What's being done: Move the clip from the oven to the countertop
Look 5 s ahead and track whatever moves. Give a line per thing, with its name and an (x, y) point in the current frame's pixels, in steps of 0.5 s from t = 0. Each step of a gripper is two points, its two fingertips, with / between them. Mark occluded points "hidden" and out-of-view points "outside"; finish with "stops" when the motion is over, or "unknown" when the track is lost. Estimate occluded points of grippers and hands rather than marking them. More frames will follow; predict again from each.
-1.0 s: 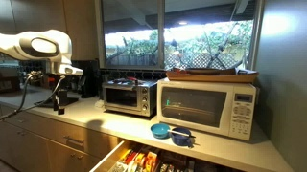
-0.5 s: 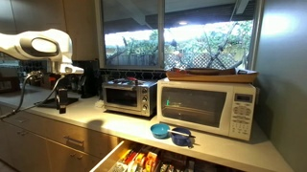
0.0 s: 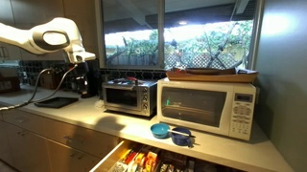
small dark clip: (136, 83) (136, 83) (136, 83) (136, 83) (136, 83) (136, 83) (136, 83) (136, 83) (136, 83) (132, 80) (129, 77)
gripper: (87, 98)/(88, 94) (97, 93)/(100, 88) (106, 90)/(113, 84) (123, 80)/(131, 72) (125, 79)/(132, 71) (127, 78)/(134, 71) (131, 81)/(136, 76) (133, 82)/(138, 77) (134, 83)/(139, 79) (135, 84)/(137, 83) (134, 81)/(135, 81)

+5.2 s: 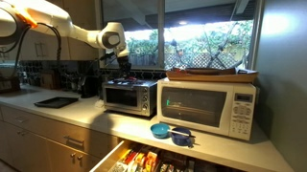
small dark clip: (127, 76) (116, 83) (105, 89) (95, 95) (92, 97) (88, 98) (87, 100) (87, 102) (87, 105) (90, 109) (92, 111)
gripper: (127, 79)/(128, 78) (107, 77)/(107, 77) (103, 82)/(104, 81) (89, 91)/(90, 91) (87, 91)/(88, 91) (90, 96)/(90, 96) (89, 106)/(90, 105) (90, 106)/(91, 106) (89, 105)/(90, 105) (91, 110)/(92, 110) (91, 109)/(95, 108)

